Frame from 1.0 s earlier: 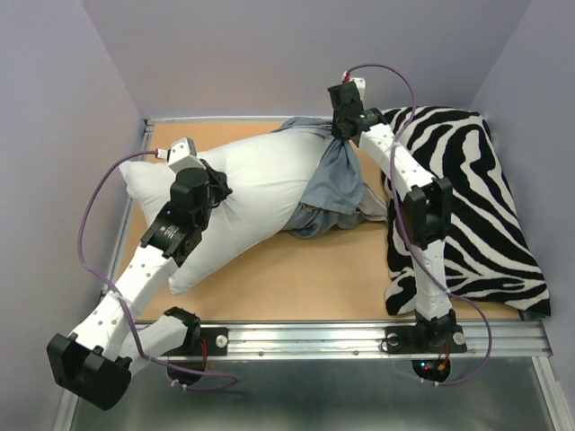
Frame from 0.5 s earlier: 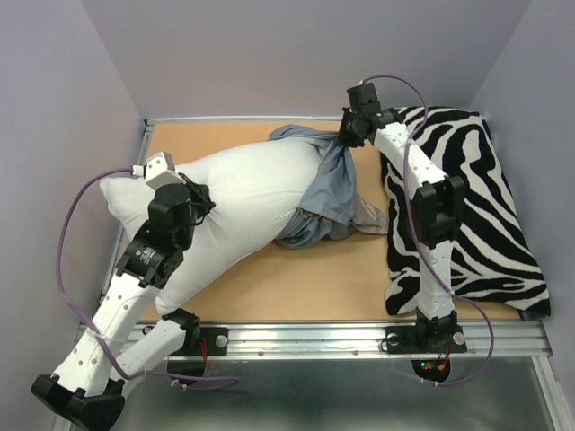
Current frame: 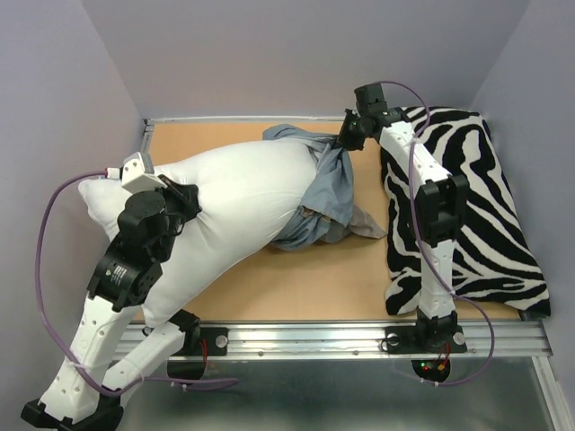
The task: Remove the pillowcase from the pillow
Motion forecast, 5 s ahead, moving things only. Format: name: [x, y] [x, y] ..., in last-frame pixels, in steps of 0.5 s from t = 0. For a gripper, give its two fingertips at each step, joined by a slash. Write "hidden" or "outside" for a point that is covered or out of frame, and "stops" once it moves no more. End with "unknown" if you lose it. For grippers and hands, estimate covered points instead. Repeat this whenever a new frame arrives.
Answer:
white pillow: [206, 215] [195, 221] [188, 224] [187, 224] [177, 225] [184, 221] [223, 209] [234, 207] stops
blue-grey pillowcase: [321, 194] [317, 196] [316, 195] [326, 193] [323, 191] [328, 189] [348, 191] [344, 192] [343, 194] [340, 195] [335, 194]
robot's left gripper: [190, 185]/[190, 185] [182, 189]/[182, 189] [173, 191]/[173, 191] [170, 194]/[170, 194] [151, 194]/[151, 194] [152, 195]/[152, 195] [203, 183]/[204, 182] [196, 161]/[213, 153] [248, 193]/[278, 184] [257, 208]/[287, 202] [269, 199]/[269, 199]
robot's right gripper: [338, 147]/[338, 147] [331, 155]/[332, 155] [329, 155]/[329, 156] [338, 155]/[338, 155] [335, 152]/[335, 152] [336, 149]/[336, 149] [372, 152]/[372, 152] [351, 145]/[360, 148] [348, 137]/[372, 144] [309, 199]/[336, 199] [324, 218]/[351, 221]

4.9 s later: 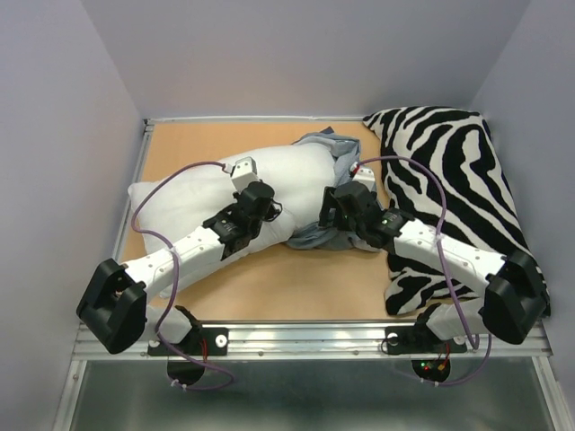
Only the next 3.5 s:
white pillow: [233, 207] [233, 206] [228, 207] [224, 203] [207, 190] [204, 190] [206, 197] [206, 197]
blue-grey pillowcase: [336, 195] [331, 193] [330, 181] [341, 153] [331, 154] [324, 183] [327, 192] [327, 192]
robot's left gripper: [269, 199]/[269, 199] [266, 190]/[266, 190] [227, 181]/[227, 181] [212, 176]/[212, 176] [198, 149]/[198, 149] [208, 145]/[208, 145] [209, 162]/[235, 149] [191, 156]/[221, 150]
robot's right gripper: [321, 214]/[349, 217] [338, 224]/[340, 224] [363, 204]/[363, 204] [361, 155]/[361, 155] [374, 138]/[375, 138] [364, 224]/[369, 226] [355, 200]/[380, 207] [356, 183]/[383, 189]

